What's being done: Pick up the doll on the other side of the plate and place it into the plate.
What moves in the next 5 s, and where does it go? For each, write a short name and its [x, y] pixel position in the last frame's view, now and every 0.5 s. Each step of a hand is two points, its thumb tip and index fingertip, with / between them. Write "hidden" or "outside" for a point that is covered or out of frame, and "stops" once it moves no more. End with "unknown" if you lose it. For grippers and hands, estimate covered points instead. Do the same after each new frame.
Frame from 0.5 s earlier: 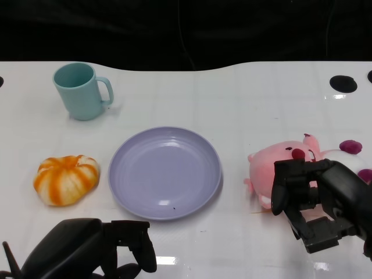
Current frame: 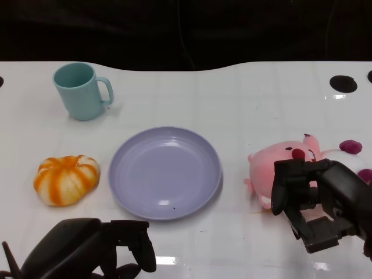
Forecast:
pink plush doll: [307, 174] [307, 174] [307, 174] [307, 174] [307, 174] [307, 174] [307, 174] [307, 174] [306, 172] [304, 170] [300, 164]
right robot hand: [285, 208]/[276, 214] [284, 205]/[268, 186] [282, 202]/[260, 159] [280, 199]/[252, 131] [291, 194]/[262, 126] [301, 189]/[270, 121] [303, 187]/[275, 126] [296, 189]/[270, 138] [282, 185]/[263, 142] [281, 178]/[261, 146] [281, 169]/[259, 145]

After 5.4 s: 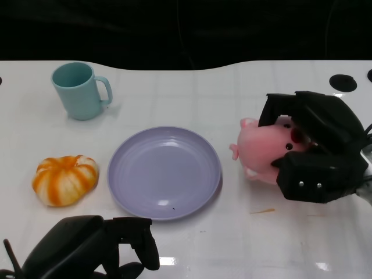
pink plush doll: [293, 150] [253, 123] [205, 110] [187, 138] [180, 151] [164, 163] [165, 167] stops
left robot hand: [142, 266]/[155, 269] [147, 268]/[159, 272] [155, 267]/[167, 271] [161, 266]/[173, 270] [162, 265]/[174, 270] [162, 265]/[174, 270] [160, 262]/[172, 267] [158, 259]/[170, 263] [155, 258]/[167, 261] [152, 258]/[164, 260] [148, 261]/[159, 264]
right robot hand: [271, 164]/[260, 127] [239, 138]/[226, 100] [196, 128]/[178, 90] [184, 157]/[158, 123] [181, 170]/[144, 136] [181, 167]/[135, 112] [185, 153]/[136, 86] [210, 157]/[166, 84] [240, 166]/[204, 111] [256, 182]/[235, 156] [271, 199]/[256, 194]

